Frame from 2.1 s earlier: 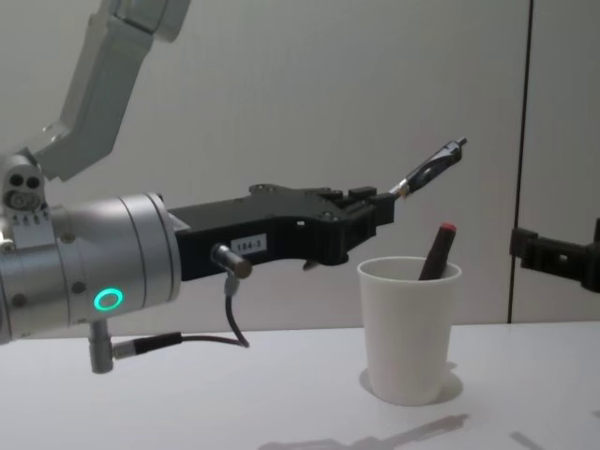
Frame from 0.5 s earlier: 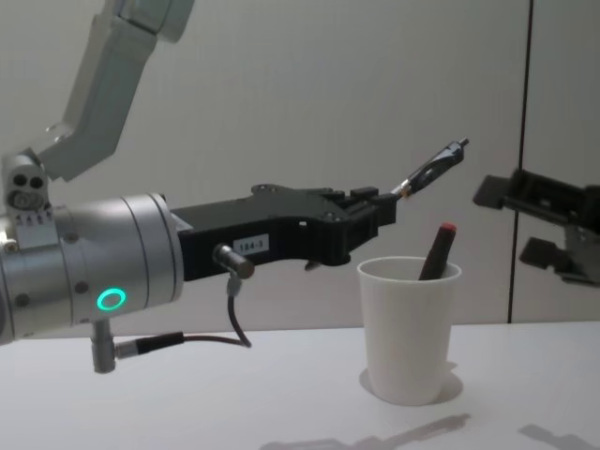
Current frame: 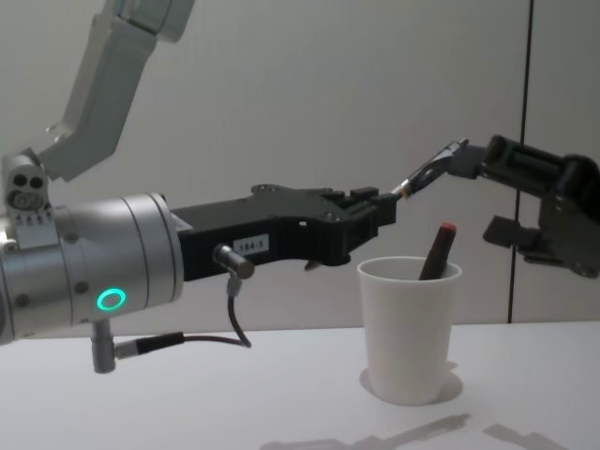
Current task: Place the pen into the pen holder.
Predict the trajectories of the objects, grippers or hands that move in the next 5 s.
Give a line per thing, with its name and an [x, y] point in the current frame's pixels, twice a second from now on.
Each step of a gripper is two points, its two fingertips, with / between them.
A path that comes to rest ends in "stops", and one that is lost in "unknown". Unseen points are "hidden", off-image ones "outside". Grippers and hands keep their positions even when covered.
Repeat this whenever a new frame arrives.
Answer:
black and silver click pen: [387, 204] [387, 204] [387, 204] [387, 204] [387, 204] [387, 204] [393, 210] [394, 212] [417, 190] [446, 164] [475, 137]
left gripper: [389, 209]/[371, 200] [389, 209]/[371, 200] [389, 209]/[371, 200] [389, 209]/[371, 200] [389, 209]/[371, 200] [389, 210]/[371, 200] [390, 210]/[371, 200] [407, 215]/[361, 196] [414, 217]/[355, 194] [419, 220]/[350, 193] [424, 222]/[345, 191]
right gripper: [452, 160]/[489, 230] [430, 145]/[466, 218] [398, 141]/[434, 213] [381, 138]/[417, 209] [376, 145]/[408, 202] [382, 158]/[399, 189] [386, 165]/[395, 184] [386, 166]/[395, 184] [407, 145]/[416, 160] [434, 119]/[442, 131] [460, 92]/[469, 102]

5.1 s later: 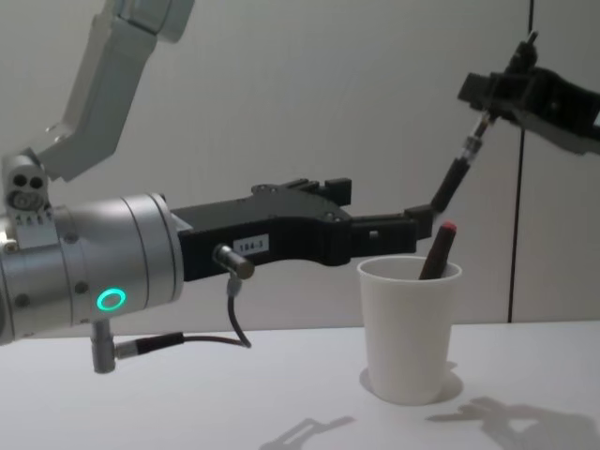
black and silver click pen: [481, 131] [491, 124] [462, 150] [433, 183] [412, 234] [399, 282] [397, 318] stops
left gripper: [425, 222]/[344, 191] [425, 222]/[344, 191] [425, 222]/[344, 191] [425, 222]/[344, 191] [425, 222]/[344, 191] [425, 222]/[344, 191] [425, 222]/[344, 191] [425, 222]/[344, 191] [424, 222]/[343, 191] [414, 224]/[332, 193] [376, 230]/[292, 199]
right gripper: [465, 87]/[474, 97] [472, 84]/[483, 89] [442, 116]/[455, 118] [411, 150]/[427, 150] [387, 185]/[413, 182] [368, 206]/[408, 201] [361, 197]/[421, 191] [387, 158]/[451, 157] [435, 142]/[505, 145] [467, 151]/[540, 154] [485, 195]/[563, 190]

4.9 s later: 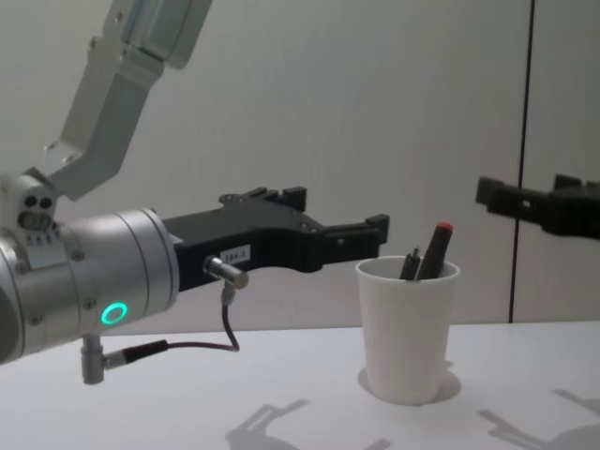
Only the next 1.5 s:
left gripper: [382, 230]/[299, 199] [351, 230]/[266, 199] [319, 230]/[232, 200] [300, 231]/[212, 201]
right gripper: [482, 190]/[560, 187] [495, 212]/[575, 205] [509, 234]/[591, 224] [517, 247]/[598, 235]

